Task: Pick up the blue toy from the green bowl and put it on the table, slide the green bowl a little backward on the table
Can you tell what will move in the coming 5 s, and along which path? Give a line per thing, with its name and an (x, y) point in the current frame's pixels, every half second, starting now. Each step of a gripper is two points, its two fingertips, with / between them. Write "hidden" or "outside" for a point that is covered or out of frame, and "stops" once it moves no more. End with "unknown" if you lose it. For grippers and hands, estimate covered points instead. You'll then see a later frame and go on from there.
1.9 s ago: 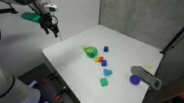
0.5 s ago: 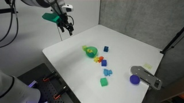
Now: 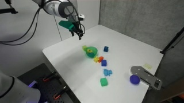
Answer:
teal blue toy: (91, 54) (91, 54) (91, 54) (91, 54) (91, 54) (91, 54) (91, 54) (91, 54) (92, 52) (92, 50) (95, 47)
gripper: (80, 40)/(73, 36) (88, 42)/(82, 38) (93, 45)/(87, 42) (93, 51)/(88, 48) (94, 53)/(88, 50) (94, 52)/(88, 50) (96, 52)/(89, 51) (95, 54)/(88, 53) (94, 55)/(90, 55) (94, 51)/(91, 51) (96, 47)/(94, 47)

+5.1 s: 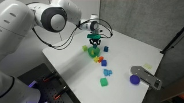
teal blue toy: (95, 46) (100, 48) (102, 54) (100, 64) (98, 74) (97, 77) (97, 78) stops
gripper: (96, 47)/(94, 47) (102, 48)/(100, 48) (105, 55)/(103, 54) (104, 61)/(100, 61) (105, 58)/(97, 57) (99, 52)/(92, 51) (96, 48)/(89, 47) (95, 48)/(88, 47) (94, 49)/(87, 49) (93, 51)/(86, 51) (91, 53)/(84, 54)

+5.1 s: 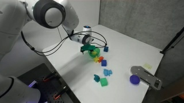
green bowl: (94, 52) (93, 52) (92, 52) (92, 53) (90, 54) (89, 55) (88, 55) stops
small yellow animal toy: (94, 53) (93, 53) (93, 53) (92, 54) (91, 55) (90, 56) (89, 57) stops
gripper: (90, 54)/(83, 54) (89, 55)/(82, 56) (89, 55)/(82, 56) (88, 55)/(81, 56) (86, 56)/(79, 57) (84, 57)/(77, 57) (82, 57)/(74, 57) (87, 53)/(79, 53) (90, 52)/(83, 50) (88, 50)/(82, 47) (86, 46)/(80, 42)

